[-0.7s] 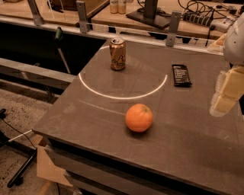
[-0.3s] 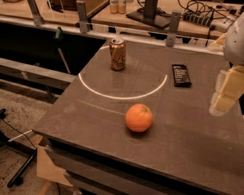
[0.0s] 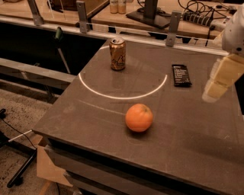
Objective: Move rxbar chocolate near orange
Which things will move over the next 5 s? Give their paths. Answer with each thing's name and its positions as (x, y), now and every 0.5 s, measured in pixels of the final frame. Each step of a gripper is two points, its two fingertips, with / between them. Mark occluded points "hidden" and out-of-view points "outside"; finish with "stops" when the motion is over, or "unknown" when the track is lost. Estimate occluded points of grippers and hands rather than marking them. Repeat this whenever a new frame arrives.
robot gripper with yellow fingers: (208, 99)/(214, 43) (200, 84)/(221, 40) (195, 77)/(224, 39) (190, 71)/(226, 41) (182, 57)/(231, 47) (171, 58)/(219, 61) (159, 60)/(205, 70) (154, 65)/(199, 71) (160, 72)/(194, 75) (173, 79)/(191, 79) (178, 77)/(191, 76)

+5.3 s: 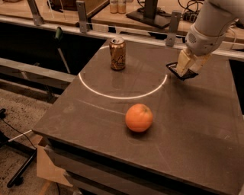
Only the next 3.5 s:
black rxbar chocolate bar: (182, 71) (174, 75) (166, 79) (170, 94) (174, 108) (177, 118) stops
robot gripper with yellow fingers: (180, 74)/(192, 71) (177, 78)/(187, 73) (173, 82)/(182, 75) (179, 95)/(189, 86) (184, 108)/(196, 96) (191, 111)/(205, 96) (203, 93)/(219, 75) (211, 80)/(229, 61)

